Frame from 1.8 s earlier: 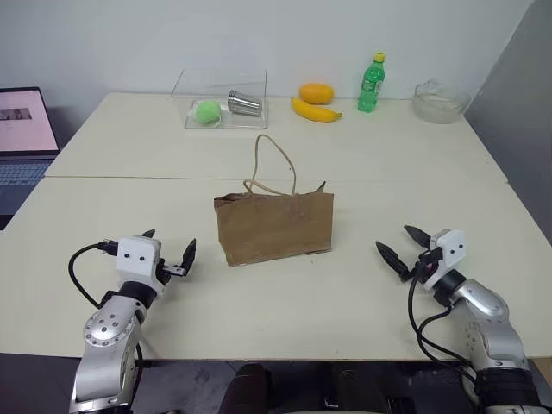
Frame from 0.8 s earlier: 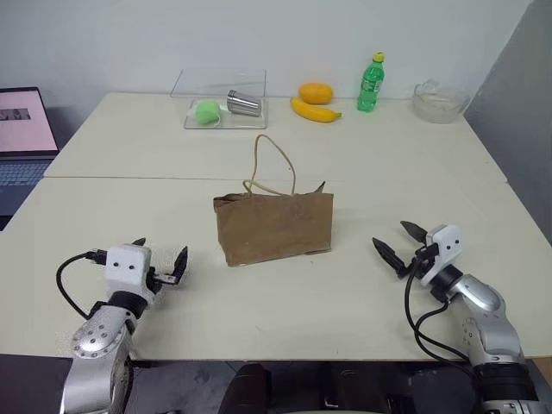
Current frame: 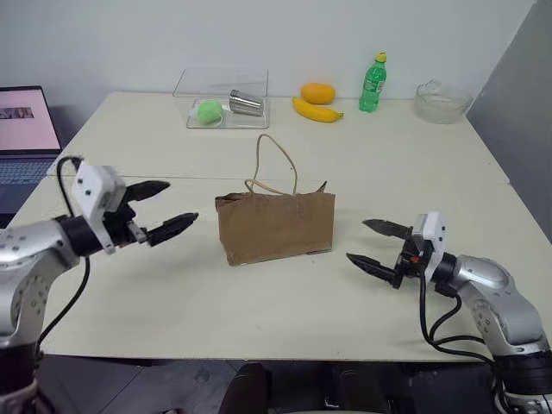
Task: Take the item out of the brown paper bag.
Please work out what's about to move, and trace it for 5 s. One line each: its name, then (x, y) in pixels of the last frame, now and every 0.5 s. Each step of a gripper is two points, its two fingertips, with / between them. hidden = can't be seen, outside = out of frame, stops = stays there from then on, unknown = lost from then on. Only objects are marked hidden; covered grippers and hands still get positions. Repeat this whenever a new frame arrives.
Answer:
brown paper bag: (274, 226) (274, 226) (274, 226) (272, 226) (279, 204) (279, 192) (279, 190) (282, 185) (276, 185) stops
left gripper: (170, 184)/(198, 214) (209, 182)/(229, 212) (243, 181)/(255, 210) (255, 196)/(259, 205) (263, 179)/(265, 182) (264, 167)/(267, 171) (266, 164)/(268, 168) (267, 157)/(270, 165) (262, 152)/(267, 168) (243, 160)/(250, 181) (214, 178)/(223, 200)
right gripper: (362, 222)/(346, 254) (356, 218)/(341, 255) (349, 214)/(335, 256) (352, 209)/(335, 250) (353, 207)/(336, 247) (354, 201)/(333, 239) (354, 201)/(330, 235) (354, 204)/(329, 238) (354, 204)/(329, 239) (350, 205)/(327, 241) (345, 206)/(323, 243)

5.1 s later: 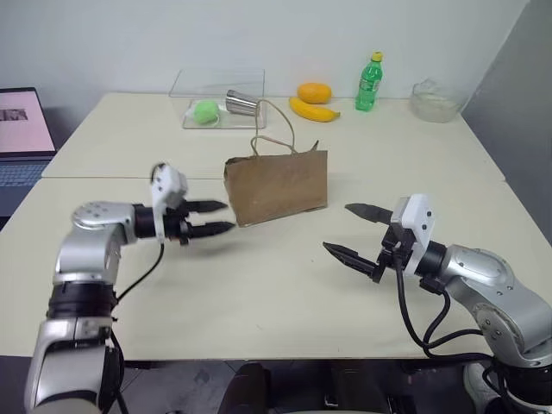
brown paper bag: (274, 185) (272, 183) (270, 181) (269, 180) (268, 180) (264, 182) (263, 187) (266, 216) (272, 232) stops
left gripper: (229, 205)/(236, 225) (234, 213)/(239, 225) (239, 220)/(242, 225) (223, 213)/(225, 215) (206, 231)/(208, 233) (200, 229)/(202, 231) (202, 239)/(204, 242) (207, 273)/(209, 276) (228, 268)/(232, 286) (260, 276)/(259, 304) (272, 280)/(267, 303)
right gripper: (344, 206)/(323, 242) (343, 206)/(322, 243) (342, 206)/(320, 243) (338, 181)/(318, 218) (314, 117)/(299, 145) (298, 139)/(292, 152) (294, 161)/(292, 165) (308, 207)/(309, 211) (321, 228)/(323, 247) (338, 261)/(340, 290) (342, 265)/(342, 295)

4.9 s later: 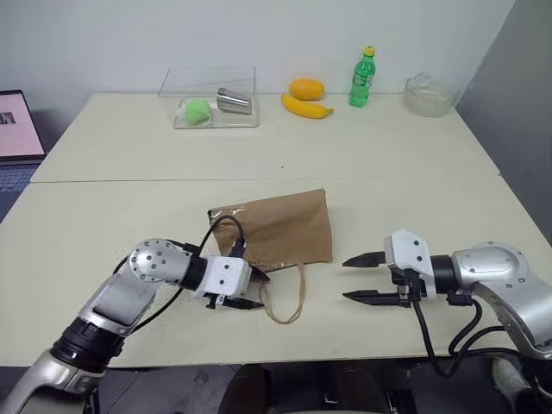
brown paper bag: (273, 231) (273, 231) (270, 225) (273, 216) (273, 216) (274, 214) (277, 210) (277, 207) (275, 210) stops
left gripper: (270, 279)/(265, 305) (279, 280)/(276, 292) (272, 252)/(272, 257) (277, 230)/(278, 234) (277, 229)/(278, 232) (271, 213)/(272, 216) (268, 176)/(270, 178) (262, 148)/(263, 151) (263, 151)/(263, 153) stops
right gripper: (342, 265)/(342, 294) (342, 268)/(342, 298) (330, 288)/(334, 321) (285, 280)/(292, 310) (273, 285)/(278, 303) (281, 291)/(283, 296) (293, 296)/(294, 298) (297, 297)/(297, 300) (314, 265)/(317, 290) (301, 241)/(303, 270) (279, 221)/(279, 247)

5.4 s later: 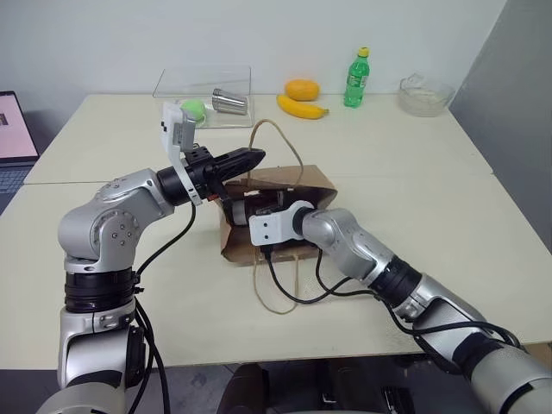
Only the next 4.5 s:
brown paper bag: (276, 213) (277, 213) (275, 208) (272, 204) (272, 202) (272, 199) (270, 194) (265, 184) (262, 175) (263, 176)
ketchup bottle: (270, 210) (269, 210) (267, 211) (263, 220) (316, 209) (369, 199) (392, 193) stops
left gripper: (265, 152)/(266, 154) (264, 152)/(265, 154) (262, 151)/(263, 153) (258, 149)/(259, 152) (257, 151)/(258, 154) (256, 153)/(257, 155) (248, 146)/(249, 148) (228, 128)/(237, 136) (190, 147)/(217, 158) (141, 217)/(179, 222)
right gripper: (261, 204)/(260, 229) (260, 202)/(259, 227) (259, 198)/(259, 229) (257, 199)/(259, 241) (310, 192)/(309, 226) (363, 186)/(360, 211) (387, 174)/(377, 207) (372, 171)/(354, 209) (348, 184)/(324, 218) (360, 202)/(331, 228)

